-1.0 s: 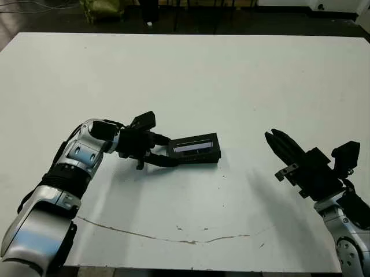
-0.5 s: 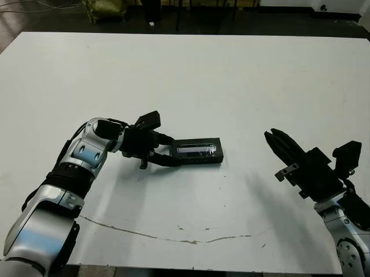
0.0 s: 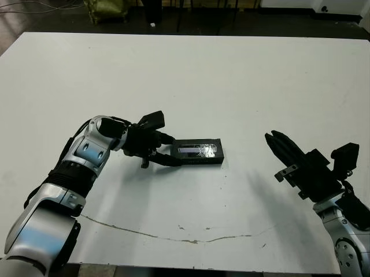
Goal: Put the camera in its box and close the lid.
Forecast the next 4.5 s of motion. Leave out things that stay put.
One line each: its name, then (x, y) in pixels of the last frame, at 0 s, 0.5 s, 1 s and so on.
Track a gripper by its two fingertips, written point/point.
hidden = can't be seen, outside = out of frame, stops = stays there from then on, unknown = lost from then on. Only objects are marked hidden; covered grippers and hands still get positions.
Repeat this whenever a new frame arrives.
left gripper: (178, 141)/(182, 164) (191, 140)/(191, 172) (190, 135)/(188, 174) (189, 125)/(188, 167) (186, 113)/(196, 150) (185, 109)/(199, 125) (194, 122)/(199, 126) (194, 132)/(199, 135) (188, 130)/(192, 133) (153, 107)/(158, 109)

